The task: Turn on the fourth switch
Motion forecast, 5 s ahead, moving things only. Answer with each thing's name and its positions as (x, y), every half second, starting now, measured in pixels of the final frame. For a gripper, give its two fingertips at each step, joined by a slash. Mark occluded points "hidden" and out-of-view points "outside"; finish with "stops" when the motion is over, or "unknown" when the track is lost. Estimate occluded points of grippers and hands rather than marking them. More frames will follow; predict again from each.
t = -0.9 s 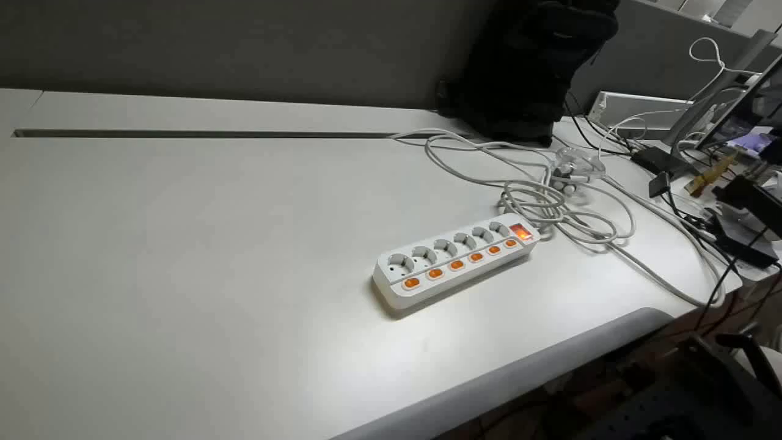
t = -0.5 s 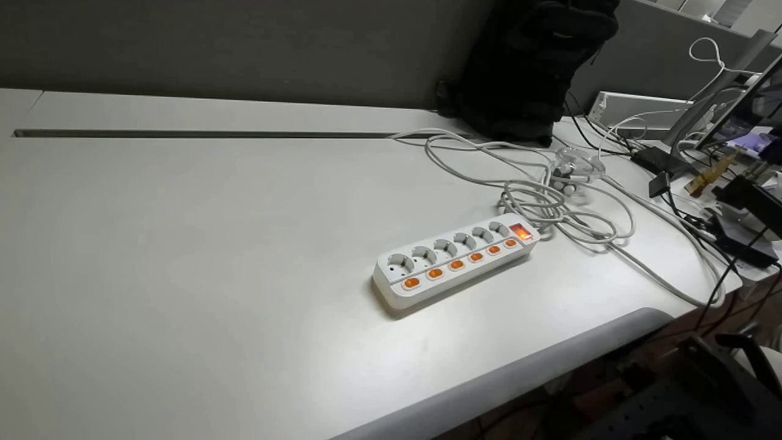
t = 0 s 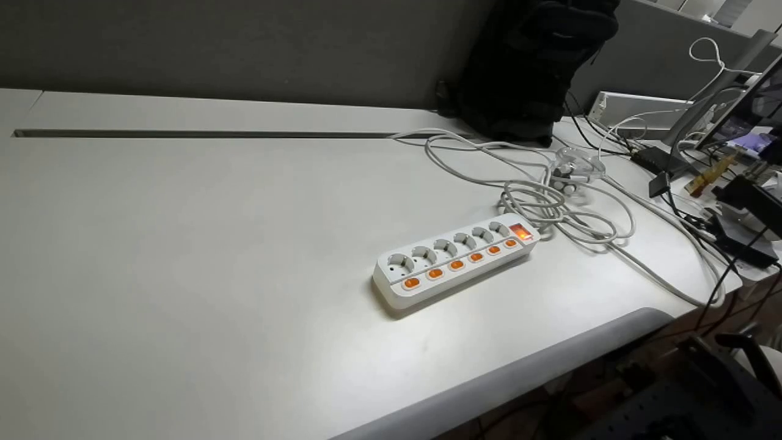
black robot gripper: outside (686, 17)/(721, 27) (639, 92)/(658, 99) (608, 141)/(617, 146) (585, 158)/(593, 163) (534, 196)/(540, 200) (498, 240)/(503, 243) (483, 245)/(488, 248) (474, 250)/(479, 253) stops

